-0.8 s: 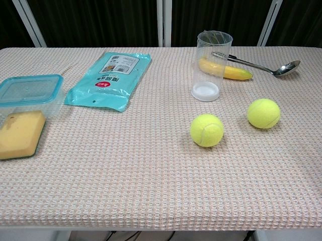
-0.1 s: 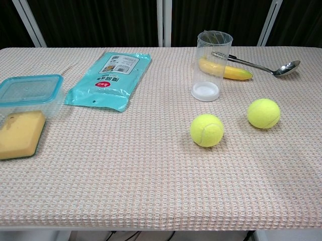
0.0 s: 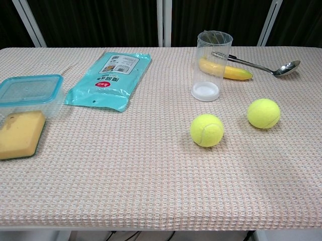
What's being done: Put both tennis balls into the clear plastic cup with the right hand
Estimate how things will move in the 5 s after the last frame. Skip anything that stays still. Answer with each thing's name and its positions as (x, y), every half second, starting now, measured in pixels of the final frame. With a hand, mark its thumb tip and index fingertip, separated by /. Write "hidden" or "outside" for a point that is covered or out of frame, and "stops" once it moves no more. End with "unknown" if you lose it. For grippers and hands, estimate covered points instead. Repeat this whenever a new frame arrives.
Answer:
yellow tennis ball: (207, 131) (207, 131) (207, 131) (208, 122) (214, 73) (223, 14) (212, 62) (207, 82) stops
yellow tennis ball: (264, 113) (264, 113) hidden (264, 113) (264, 113) (264, 113) (264, 113) (264, 113) (264, 113) (267, 116) (270, 69)
right robot hand: outside (242, 150)/(190, 96) (231, 152)/(184, 107) (218, 142)/(186, 113) (216, 89)/(197, 66) (220, 30)/(209, 4) (224, 41)/(212, 1) (263, 78)/(242, 20) (284, 119)/(252, 62) (282, 132)/(255, 97) (278, 85)/(259, 55)

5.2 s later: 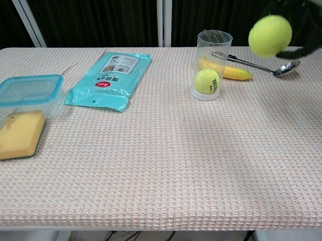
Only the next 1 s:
yellow tennis ball: (270, 36) (237, 1) (220, 27)
right robot hand: (277, 55)/(260, 21) (244, 15)/(226, 0) (230, 39)/(217, 0)

